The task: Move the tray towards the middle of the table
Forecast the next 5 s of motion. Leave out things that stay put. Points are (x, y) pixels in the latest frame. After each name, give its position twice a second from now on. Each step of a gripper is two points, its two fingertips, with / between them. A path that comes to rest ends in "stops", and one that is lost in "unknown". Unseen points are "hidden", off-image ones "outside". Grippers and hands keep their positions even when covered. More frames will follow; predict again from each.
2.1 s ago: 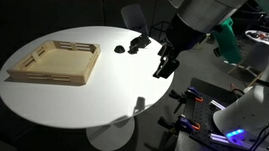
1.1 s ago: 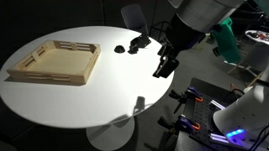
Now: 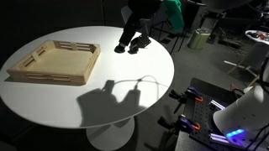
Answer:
gripper: (127, 37)/(121, 50) (115, 32)/(107, 42) (108, 28)/(99, 38) (107, 29)/(98, 39) (95, 24)/(84, 33) (90, 31)/(80, 39) (94, 38)/(85, 46) (93, 45)/(86, 54) (92, 48)/(87, 58) (91, 50)/(87, 59) (88, 51)/(83, 60)

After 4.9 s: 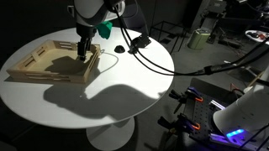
wooden tray: (58, 62) (58, 62) (58, 62) (58, 62) (58, 62) (58, 62) (60, 62) (61, 63) (62, 63) (63, 64) (65, 66)
gripper: (88, 51)/(84, 60) (88, 52)/(82, 61) (89, 52)/(82, 61) (91, 52)/(83, 61) (93, 51)/(84, 60) (91, 51)/(82, 60) (94, 51)/(87, 61) (95, 50)/(90, 59) (95, 51)/(93, 60) (97, 52)/(96, 61) (98, 53)/(98, 62)

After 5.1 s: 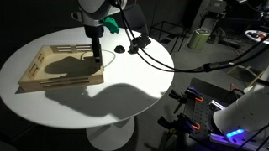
wooden tray: (65, 66) (67, 66) (68, 66) (68, 67) (70, 66) (71, 66) (73, 66) (77, 66) (81, 66) (86, 67) (90, 68)
gripper: (98, 53)/(99, 62) (99, 54)/(101, 62) (100, 55)/(102, 63) (101, 54)/(100, 63) (100, 55)/(96, 64) (103, 57)/(100, 66) (106, 58)/(103, 67) (110, 61)/(106, 71) (113, 66)/(109, 77) (117, 70)/(111, 81) (123, 69)/(115, 80)

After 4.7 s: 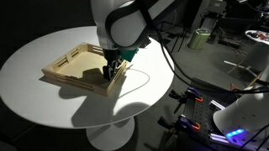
wooden tray: (89, 68) (91, 68) (93, 69) stops
gripper: (120, 70)/(113, 81) (124, 68)/(116, 79) (123, 64)/(114, 76) (114, 47)/(104, 57) (117, 33)/(105, 43) (121, 31)/(106, 38) (136, 21)/(123, 30) (138, 19)/(127, 26) (141, 17)/(130, 24) (145, 16)/(134, 22) (146, 16)/(134, 22)

